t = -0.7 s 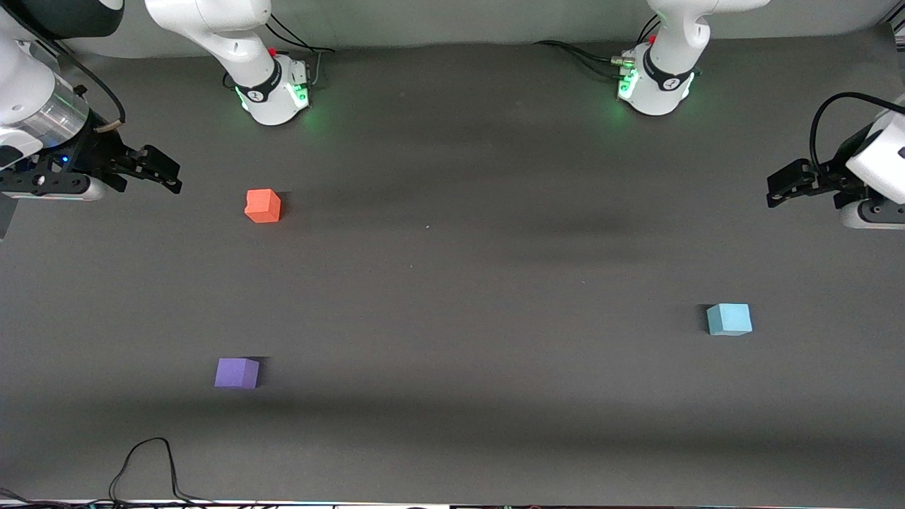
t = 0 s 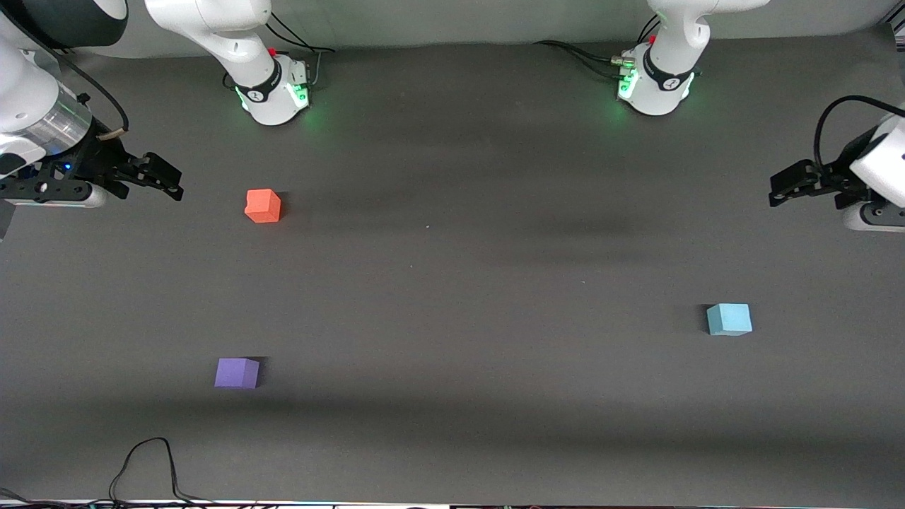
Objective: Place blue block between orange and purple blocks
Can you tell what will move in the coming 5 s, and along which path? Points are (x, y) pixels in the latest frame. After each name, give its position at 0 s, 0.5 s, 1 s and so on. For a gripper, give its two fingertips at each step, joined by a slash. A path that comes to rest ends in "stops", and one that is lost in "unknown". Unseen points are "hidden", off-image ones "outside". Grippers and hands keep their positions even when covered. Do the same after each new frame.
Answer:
light blue block: (730, 320) (730, 320) (730, 320) (730, 320) (733, 320) (745, 321) (731, 318) (619, 295) (479, 250) (464, 250) (448, 250)
robot's left gripper: (777, 201)/(838, 203) (815, 221)/(876, 225) (775, 284)/(826, 289) (729, 320)/(771, 323) (712, 319)/(751, 322) (716, 320)/(742, 322) (747, 319)/(777, 321) (597, 292)/(628, 289) (452, 252)/(478, 248) (427, 248)/(450, 246) (424, 261)/(461, 255)
robot's right gripper: (129, 195)/(178, 196) (130, 200)/(180, 202) (131, 203)/(181, 205) (130, 204)/(179, 207) (136, 207)/(184, 210) (136, 207)/(183, 210) (131, 207)/(178, 209) (118, 208)/(165, 211) (124, 215)/(171, 217) (131, 218)/(177, 220) (160, 215)/(206, 218)

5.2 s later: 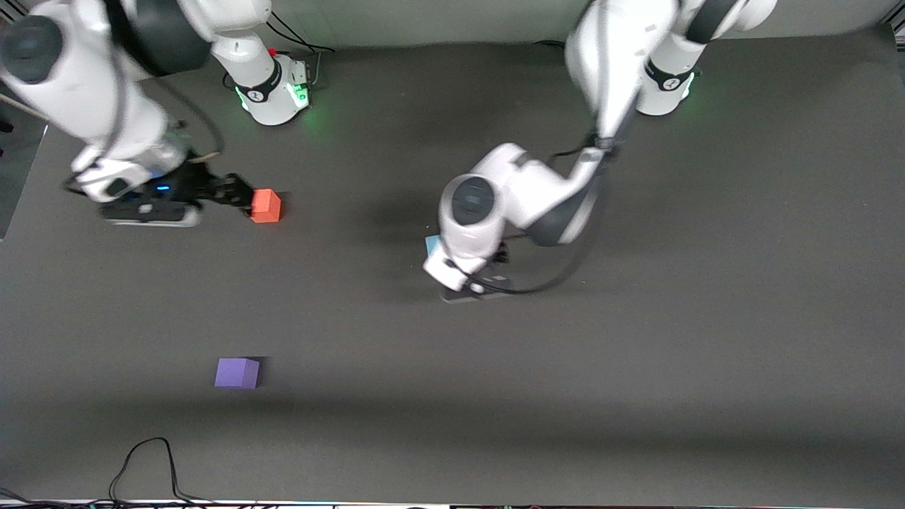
light blue block: (441, 250) (441, 250) (441, 250) (441, 252) (425, 258) (371, 271) (296, 290) (232, 306) (242, 297) (252, 290) (253, 290)
robot's left gripper: (448, 272)/(489, 266) (608, 288)/(656, 284) (717, 255)/(773, 255) (766, 217)/(829, 219) (773, 205)/(838, 209) (776, 205)/(840, 208) (771, 204)/(834, 208) stops
robot's right gripper: (204, 211)/(251, 212) (361, 222)/(406, 222) (412, 249)/(450, 250) (425, 245)/(459, 246) (418, 256)/(440, 258) (359, 256)/(384, 260) (268, 282)/(293, 286) (228, 296)/(252, 299) (250, 284)/(270, 286) (243, 282)/(265, 285) (198, 283)/(236, 290)

